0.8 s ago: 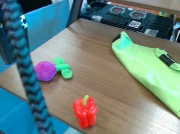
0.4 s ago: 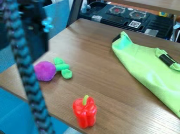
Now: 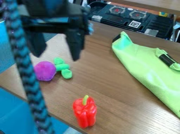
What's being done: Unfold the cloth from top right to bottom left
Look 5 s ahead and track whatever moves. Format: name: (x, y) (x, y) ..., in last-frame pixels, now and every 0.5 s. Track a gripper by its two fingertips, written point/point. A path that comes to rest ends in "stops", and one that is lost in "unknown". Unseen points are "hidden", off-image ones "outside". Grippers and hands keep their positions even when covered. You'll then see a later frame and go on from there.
black robot gripper: (38, 57)/(75, 61) (86, 60)/(119, 63) (112, 52)/(142, 51) (133, 53)/(157, 49) (150, 59)/(171, 54) (161, 62)/(179, 57) (166, 65)/(179, 60) (168, 65)/(179, 60) (170, 66)/(179, 62) (171, 66)/(178, 64) (172, 66)/(176, 65)

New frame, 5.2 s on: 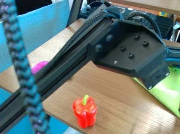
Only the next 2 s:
green cloth with black tape: (153, 71) (144, 74) (142, 74) (140, 77) (135, 86)
black robot gripper: (171, 66)/(175, 65) (162, 67)/(166, 66) (158, 61)/(162, 59) (133, 55)/(138, 54) (108, 53)/(112, 52)

